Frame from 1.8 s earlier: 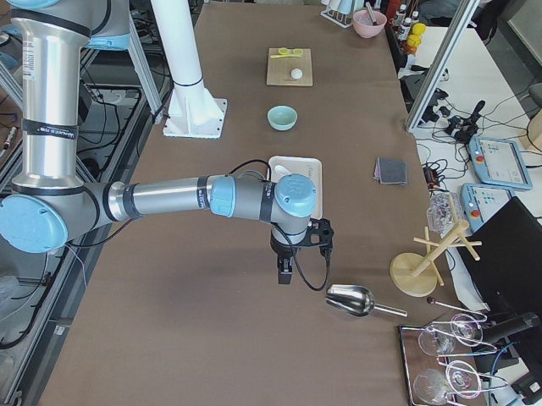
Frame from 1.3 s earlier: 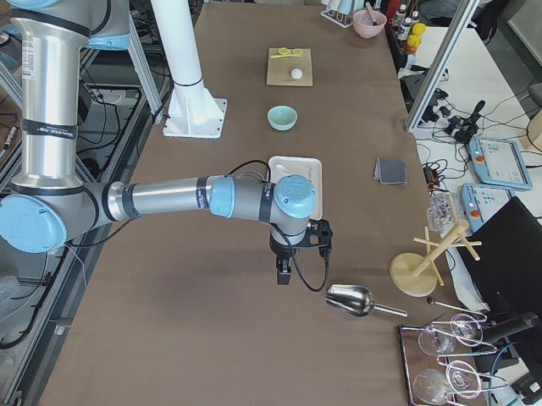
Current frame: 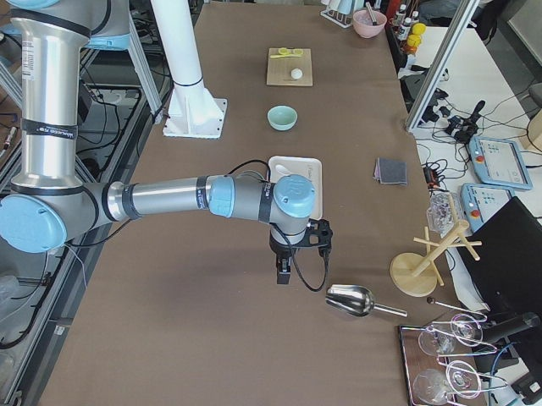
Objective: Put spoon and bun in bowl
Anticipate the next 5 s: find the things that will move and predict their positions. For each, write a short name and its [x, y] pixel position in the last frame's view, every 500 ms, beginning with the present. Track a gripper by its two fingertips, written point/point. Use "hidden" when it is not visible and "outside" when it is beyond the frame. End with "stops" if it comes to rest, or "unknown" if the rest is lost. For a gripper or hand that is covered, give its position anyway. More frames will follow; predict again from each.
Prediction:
left gripper: [283, 283]/[283, 276] [283, 283]/[283, 276] [289, 277]/[289, 269] [307, 256]/[307, 249] [309, 224]/[309, 218] [309, 192]/[309, 187] [303, 182]/[304, 177] [295, 183]/[296, 178] [288, 184]/[290, 179] [290, 182]/[291, 178] [292, 180]/[293, 177]
right gripper: outside outside outside outside outside [326, 23]/[326, 19] [325, 26]/[325, 23] [323, 32]/[323, 28] [322, 36]/[322, 33] stops

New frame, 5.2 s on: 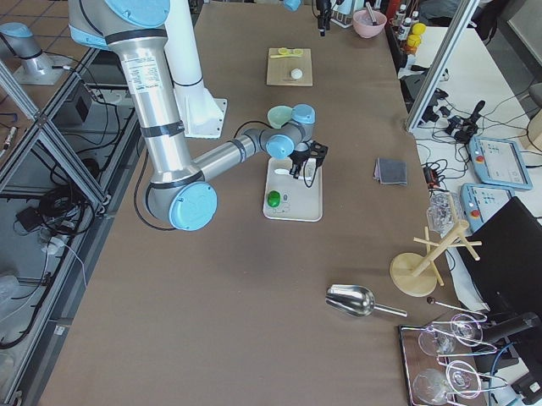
white spoon: [288, 173] [290, 153] [293, 134] [294, 117] [293, 113] [292, 110] [291, 110] [290, 109] hidden hidden hidden
white round bun: [296, 74] hidden hidden hidden hidden hidden hidden [303, 73] [297, 80] [291, 88] [288, 92]
left gripper: [295, 178]/[296, 174] [296, 157]/[297, 154] [298, 137]/[299, 134] [299, 120]/[299, 117] [297, 116]/[298, 113] [296, 113]/[297, 110] [295, 112]/[296, 110] [294, 112]/[295, 109] [300, 127]/[300, 123] [306, 142]/[306, 138] [313, 156]/[313, 151]
right gripper: [323, 36]/[323, 33] [314, 47]/[314, 43] [305, 57]/[305, 54] [298, 66]/[298, 62] [296, 65]/[296, 61] [296, 66]/[296, 62] [300, 70]/[300, 66] [303, 74]/[303, 69] [298, 81]/[298, 77] [292, 88]/[292, 84] [291, 90]/[291, 86]

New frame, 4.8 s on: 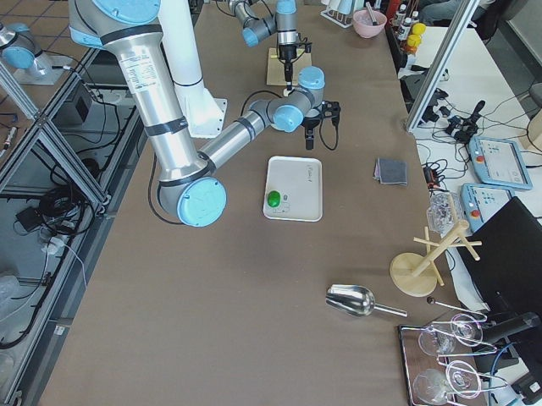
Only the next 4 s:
white round bun: [288, 92] hidden hidden hidden hidden [280, 116] stops
left gripper: [309, 150]/[309, 145] [317, 162]/[318, 158] [325, 175]/[326, 170] [328, 195]/[329, 190] [325, 226]/[327, 220] [323, 256]/[325, 249] [315, 270]/[317, 263] [306, 283]/[309, 276] [302, 291]/[304, 283]
right gripper: [289, 92]/[289, 88] [293, 89]/[293, 84] [297, 85]/[297, 81] [299, 83]/[299, 79] outside outside outside outside outside

